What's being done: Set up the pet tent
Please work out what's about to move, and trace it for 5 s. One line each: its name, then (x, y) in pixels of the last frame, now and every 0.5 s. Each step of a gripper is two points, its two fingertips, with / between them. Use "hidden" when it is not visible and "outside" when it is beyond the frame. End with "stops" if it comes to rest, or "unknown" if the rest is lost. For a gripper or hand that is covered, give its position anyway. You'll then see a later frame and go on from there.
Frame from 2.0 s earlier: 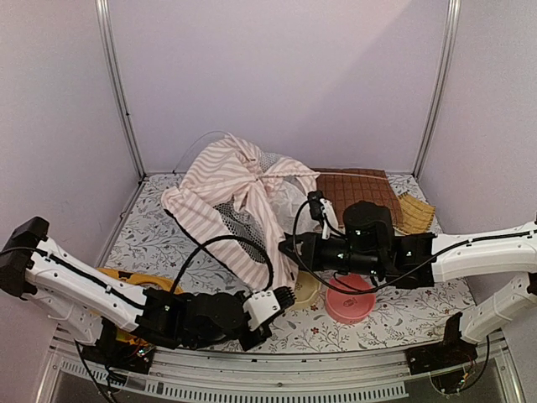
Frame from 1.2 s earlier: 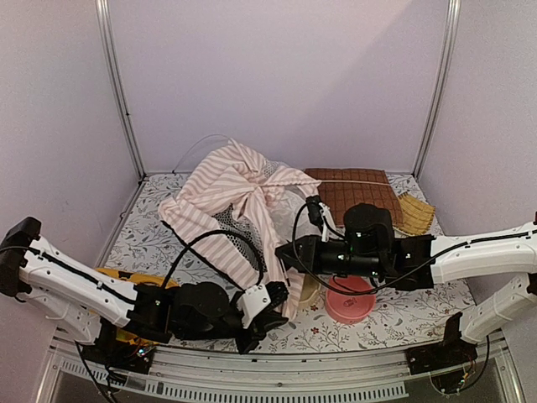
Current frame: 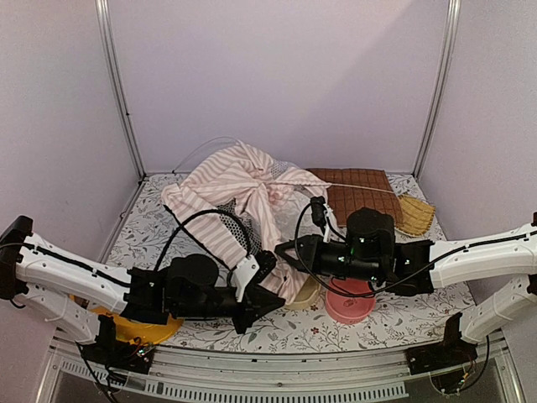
pink striped pet tent with white poles: (244, 211) (244, 210) (245, 210) (245, 210) (245, 213) (250, 222) (251, 236) (250, 258) (254, 264) (249, 258) (237, 249)
robot's left gripper: (283, 301)/(283, 301) (281, 304)/(282, 304) (282, 300)/(283, 300) (287, 297)/(287, 298) (289, 284)/(290, 285) (275, 266)/(282, 269) (239, 238)/(251, 238) (196, 198)/(210, 196) (194, 210)/(207, 204) (217, 198)/(217, 198) (172, 179)/(172, 179)
robot's right gripper: (277, 248)/(277, 248) (277, 246)/(277, 246) (277, 246)/(277, 246) (278, 245)/(278, 245) (281, 246)/(281, 246) (287, 262)/(287, 262) (284, 273)/(285, 273) (296, 299)/(296, 299) (307, 304)/(307, 304) (306, 305)/(306, 305) (303, 307)/(303, 307)

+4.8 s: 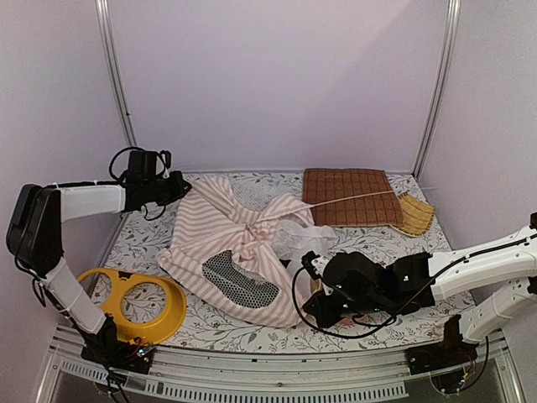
pink striped pet tent with white poles: (243, 251) (229, 246) (216, 241) (207, 224) (199, 206) (186, 195) (173, 184) (169, 182) stops
robot's left gripper: (189, 187)/(189, 186) (171, 181)/(172, 181) (154, 147)/(170, 143) (209, 269)/(221, 275) (211, 289)/(228, 297) (206, 276)/(223, 286) (183, 254)/(202, 263) (147, 234)/(167, 234) (153, 220)/(174, 221) (157, 205)/(176, 207) (161, 198)/(172, 200)
robot's right gripper: (305, 307)/(305, 307) (299, 308)/(300, 308) (283, 294)/(283, 294) (270, 274)/(270, 274) (264, 263)/(264, 263) (260, 246)/(260, 246) (258, 235)/(258, 235) (260, 231)/(260, 231) (261, 226)/(261, 226) stops

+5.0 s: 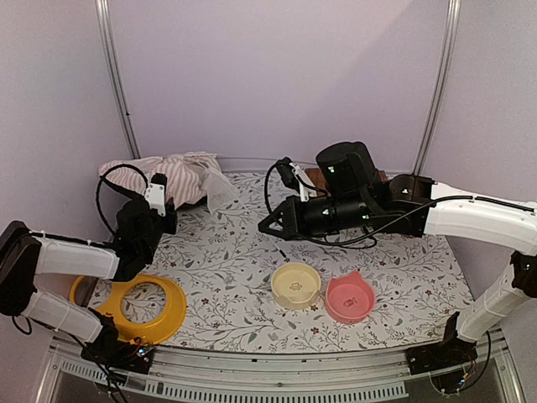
pink striped pet tent with white poles: (168, 180) (169, 178) (197, 190) (211, 194) (218, 211) (221, 229) stops
robot's left gripper: (161, 198)/(172, 200) (182, 189)/(183, 189) (234, 242)/(234, 242) (256, 270)/(256, 271) (248, 289)/(248, 289) (238, 307)/(239, 308) (221, 299)/(230, 302) (222, 310)/(228, 313) (228, 309)/(232, 312) (231, 310)/(235, 313) (234, 311)/(234, 311)
robot's right gripper: (261, 226)/(261, 226) (258, 227)/(258, 227) (263, 230)/(263, 230) (257, 224)/(257, 224) (242, 257)/(242, 257) (236, 282)/(236, 282) stops

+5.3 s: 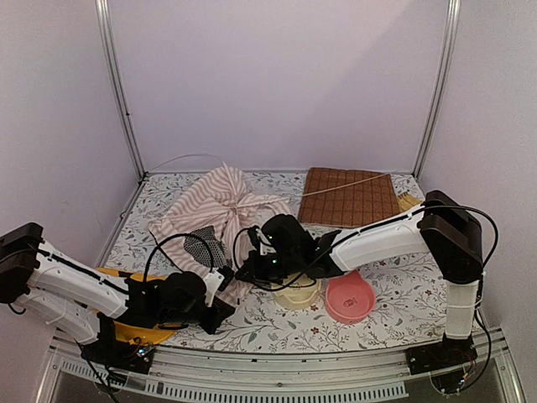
pink striped pet tent with white poles: (221, 228) (221, 228) (222, 228) (223, 229) (226, 230) (229, 233) stops
robot's left gripper: (233, 310)/(233, 310) (233, 310)/(234, 310) (236, 310)/(236, 311) (236, 306)/(236, 306) (241, 306)/(241, 306) (240, 301)/(244, 302) (230, 289)/(242, 292) (230, 285)/(247, 291) (238, 295)/(239, 295) (226, 271)/(226, 271) (220, 287)/(235, 290)
robot's right gripper: (238, 275)/(238, 275) (238, 274)/(238, 274) (239, 271)/(239, 271) (240, 270)/(240, 270) (243, 271)/(243, 271) (246, 276)/(246, 276) stops

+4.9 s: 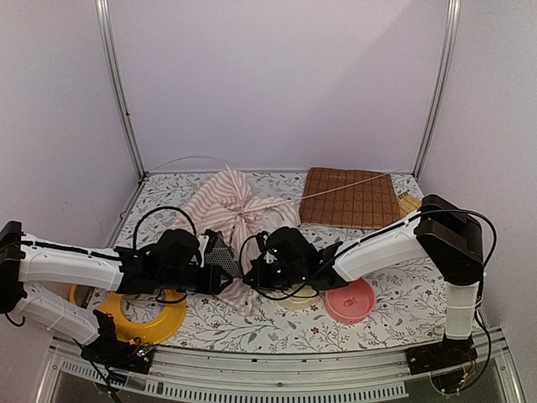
pink striped pet tent with white poles: (229, 235) (229, 235) (229, 235) (229, 235) (229, 235) (228, 231) (228, 225) (227, 223) (226, 226) (231, 230) (228, 224)
robot's left gripper: (221, 280)/(233, 281) (233, 305)/(241, 309) (242, 307)/(249, 310) (245, 307)/(252, 309) (247, 308)/(247, 308) (243, 297)/(243, 297) (240, 290)/(240, 290) (236, 288)/(237, 288) (240, 294)/(241, 294) stops

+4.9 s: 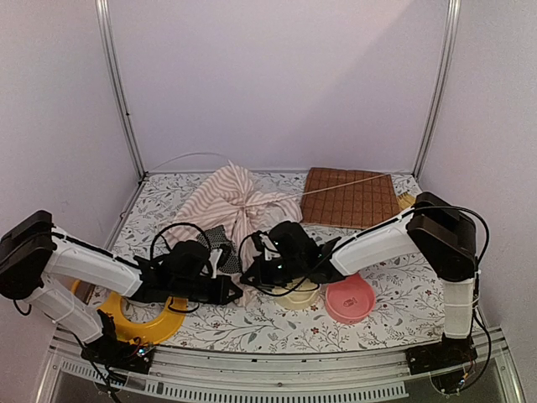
pink striped pet tent with white poles: (230, 228) (223, 209) (229, 222) (229, 239) (231, 252) (239, 256) (245, 260) (247, 262) (249, 264) stops
robot's left gripper: (241, 292)/(241, 292) (238, 266)/(238, 266) (238, 278)/(240, 278) (214, 243)/(227, 240) (195, 202)/(211, 202) (203, 212)/(219, 214) (210, 214)/(224, 215) (219, 223)/(232, 225) (225, 231)/(236, 233) (257, 262)/(271, 264) (254, 255)/(274, 254)
robot's right gripper: (241, 283)/(241, 283) (234, 265)/(235, 265) (242, 281)/(242, 281) (246, 303)/(248, 302) (237, 289)/(254, 285) (248, 288)/(273, 282) (263, 289)/(292, 280) (274, 290)/(305, 281) (292, 282)/(319, 276) (322, 316)/(340, 309) (323, 312)/(340, 306)

